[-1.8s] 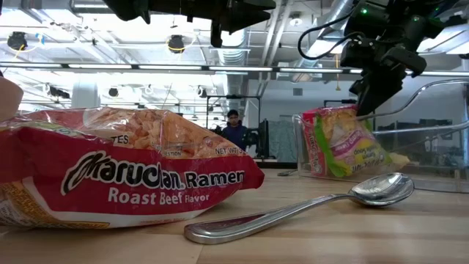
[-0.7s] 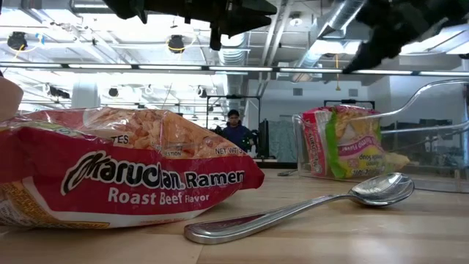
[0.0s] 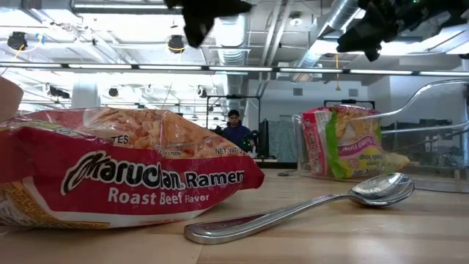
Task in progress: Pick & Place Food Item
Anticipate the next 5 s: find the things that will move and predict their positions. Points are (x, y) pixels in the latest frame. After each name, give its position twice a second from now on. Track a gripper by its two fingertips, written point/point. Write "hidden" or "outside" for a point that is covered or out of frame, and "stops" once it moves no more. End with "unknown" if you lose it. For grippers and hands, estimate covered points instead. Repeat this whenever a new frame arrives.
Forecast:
peach bowl: (6, 126) (6, 126) (6, 126) (6, 126) (6, 126) (6, 126) (12, 127) (27, 131) (41, 136) (49, 139) (51, 140)
robot's left gripper: (253, 7)/outside outside outside outside outside outside outside (22, 147)/(22, 147) (68, 144)/(68, 144) (93, 143)/(93, 143) (91, 107)/(91, 107)

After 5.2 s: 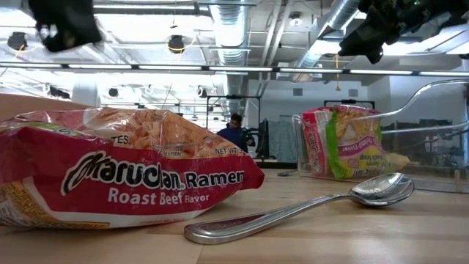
robot's left gripper: (102, 47)/(102, 47) outside outside (77, 5)/(77, 5) outside outside outside outside outside outside (9, 192)/outside

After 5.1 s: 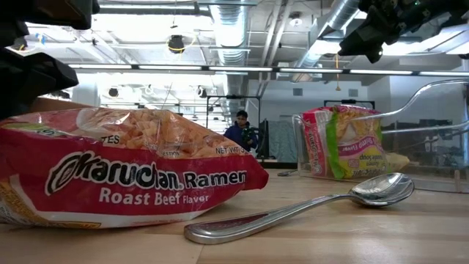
red roast beef ramen packet: (114, 167) (114, 167) (108, 166) (124, 112) (170, 71) (235, 51) (275, 31) (284, 41) (284, 44) stops
robot's left gripper: (9, 193)/outside outside outside (58, 74)/(58, 74) outside (229, 18)/(229, 18) (267, 1)/(267, 1) (278, 12)/(278, 12) (277, 18)/(277, 18) stops
robot's right gripper: (339, 48)/(338, 53) (339, 48)/(338, 53) (339, 47)/(338, 53) (339, 47)/(338, 53) (339, 47)/(338, 53) (340, 46)/(338, 52) (346, 35)/(343, 43) (346, 24)/(342, 31) (347, 20)/(342, 26) (332, 34)/(328, 41) (322, 20)/(317, 31)

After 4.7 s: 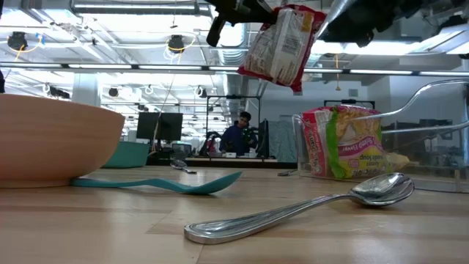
red roast beef ramen packet: (283, 47) (282, 47) (280, 50) (287, 51) (294, 52) (307, 56) (325, 62) (361, 75) (391, 92) (395, 122) (386, 125)
robot's left gripper: (276, 19)/(276, 19) (276, 19)/(276, 19) (275, 22)/(275, 22) (275, 22)/(276, 21) (279, 24)/(284, 13) (278, 26)/(282, 18) (282, 17)/(286, 8) (285, 10)/(289, 1) stops
robot's right gripper: (327, 29)/(323, 39) (316, 17)/(311, 28) (313, 21)/(310, 27) (312, 24)/(311, 24) (313, 25)/(313, 25) (329, 21)/(329, 21) (343, 25)/(343, 25) (379, 8)/(379, 8) (400, 50)/(400, 50) (402, 76)/(402, 76) (376, 83)/(376, 83)

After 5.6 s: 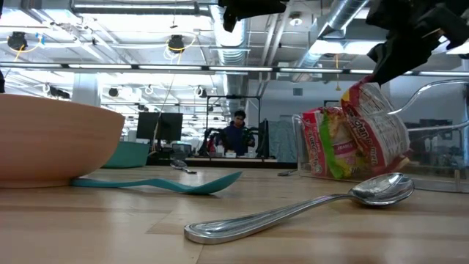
red roast beef ramen packet: (375, 128) (378, 133) (377, 133) (378, 136) (384, 142) stops
robot's left gripper: (286, 8)/outside (286, 8)/outside (286, 8)/outside (286, 8)/outside (286, 7)/outside (286, 7)/outside (286, 7)/outside (286, 7)/outside outside (278, 27)/(281, 20) (269, 41)/(273, 35)
robot's right gripper: (368, 88)/(368, 88) (369, 95)/(369, 95) (368, 95)/(368, 95) (364, 95)/(361, 96) (366, 86)/(362, 87) (364, 55)/(362, 58) (365, 53)/(362, 57) (363, 51)/(361, 55) (363, 50)/(360, 54) (361, 51)/(359, 54) (349, 68)/(351, 69)

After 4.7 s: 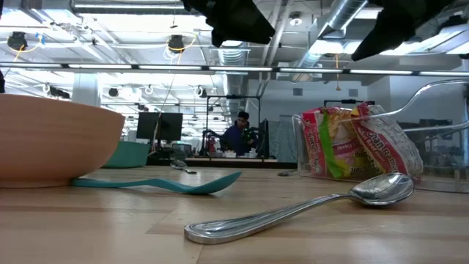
pink-red ramen packet: (326, 142) (326, 142) (326, 142) (326, 142) (326, 142) (326, 142) (326, 142) (322, 141) (315, 140) stops
robot's left gripper: (270, 41)/(273, 35) (270, 39)/(275, 32) (271, 38)/(275, 32) (270, 39)/(275, 32) (271, 37)/(276, 29) stops
robot's right gripper: (352, 57)/(352, 59) (350, 75)/(353, 76) (362, 109)/(366, 111) (376, 133)/(381, 134) (388, 142)/(393, 142) (388, 142)/(393, 142) (371, 139)/(373, 139) (359, 134)/(359, 135) (352, 130)/(352, 132) (363, 135)/(360, 135) (363, 135)/(358, 135)

